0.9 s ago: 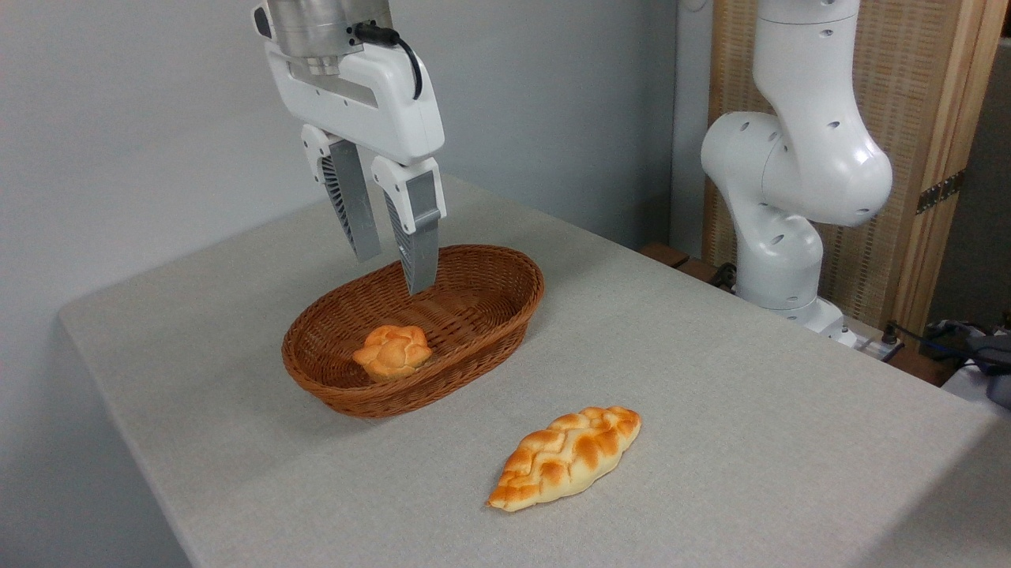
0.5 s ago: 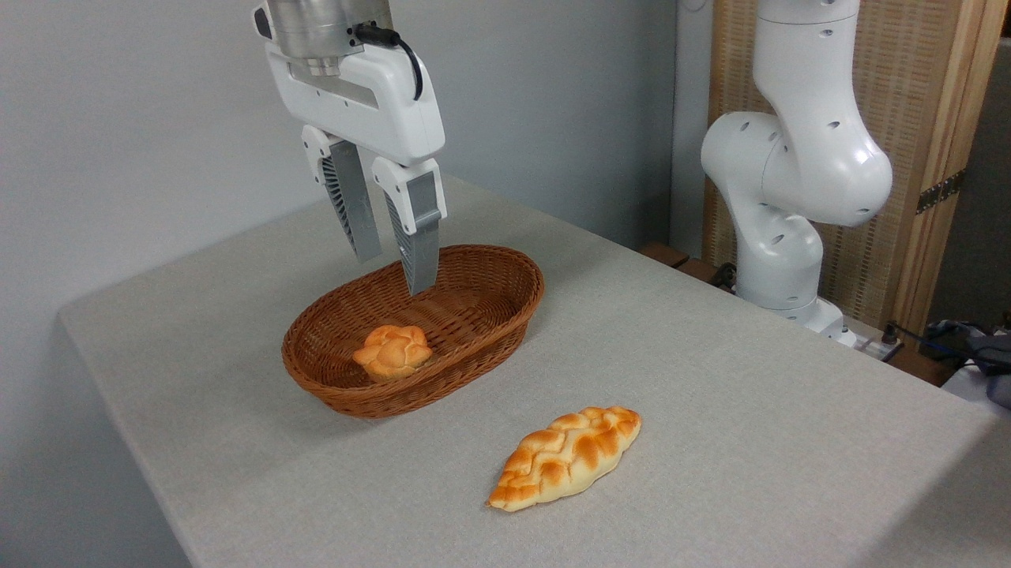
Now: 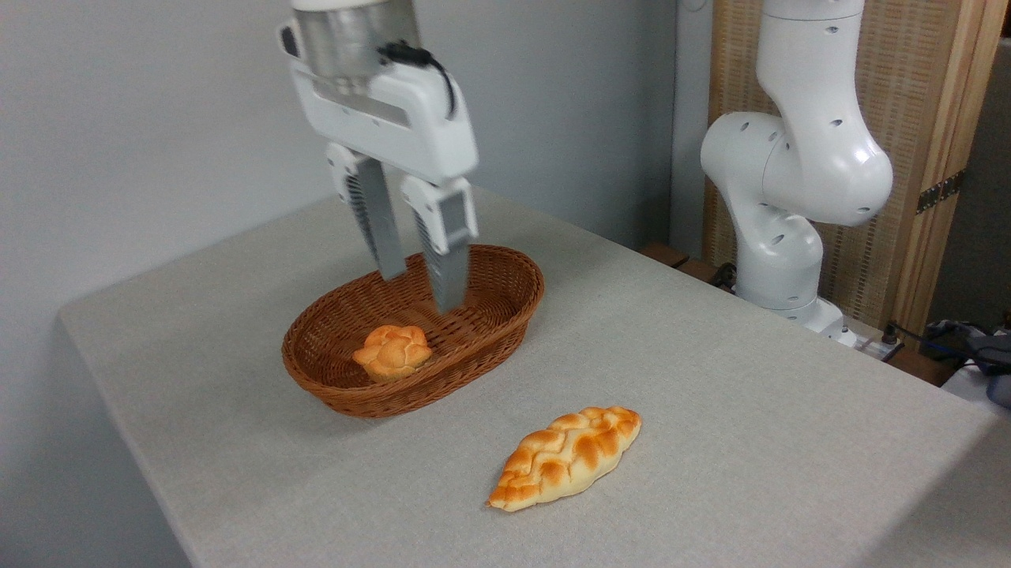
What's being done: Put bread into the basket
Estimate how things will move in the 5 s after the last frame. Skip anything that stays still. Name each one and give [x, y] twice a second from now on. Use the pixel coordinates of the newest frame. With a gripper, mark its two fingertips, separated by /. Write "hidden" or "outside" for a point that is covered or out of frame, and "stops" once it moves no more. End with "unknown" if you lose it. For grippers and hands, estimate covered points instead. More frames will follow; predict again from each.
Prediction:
long braided bread: [566, 458] [566, 458] [566, 458] [562, 453] [559, 449] [558, 447] [524, 398] [490, 350] [458, 308] [433, 292] [423, 286]
robot gripper: [393, 275]/[450, 309] [510, 379]/[562, 423] [548, 407]/[596, 453] [550, 426]/[596, 471] [552, 438]/[593, 479] [554, 442]/[586, 475] [518, 389]/[548, 421] [481, 337]/[510, 368] [447, 292]/[475, 322] [425, 279]/[448, 306] [419, 276]/[438, 301]

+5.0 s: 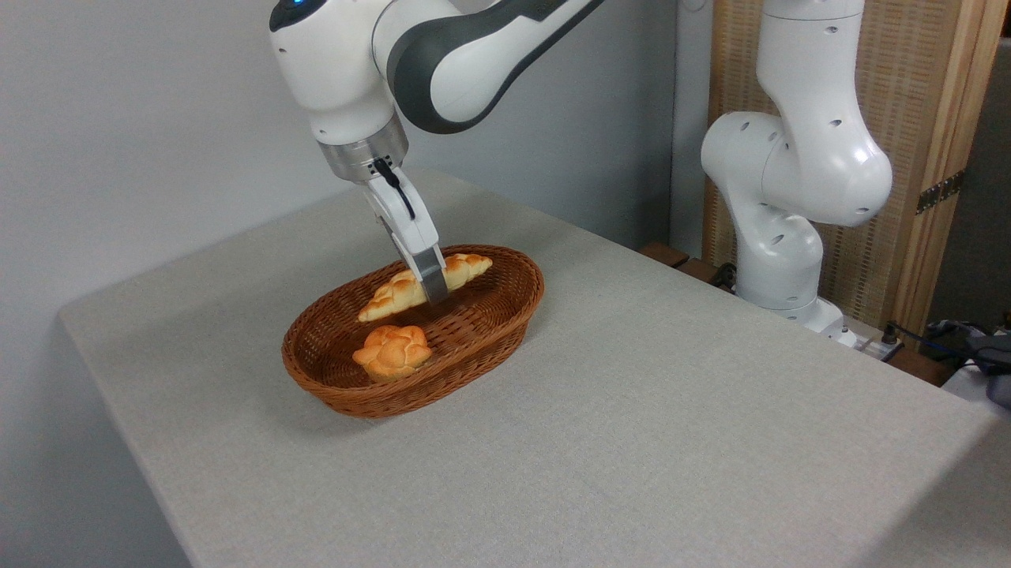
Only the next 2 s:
long braided bread: [423, 286] [426, 300] [428, 309] stops
robot gripper: [419, 276]/[438, 301] [399, 267]/[425, 299] [378, 258]/[415, 296] [372, 257]/[423, 293] [370, 260]/[420, 297]

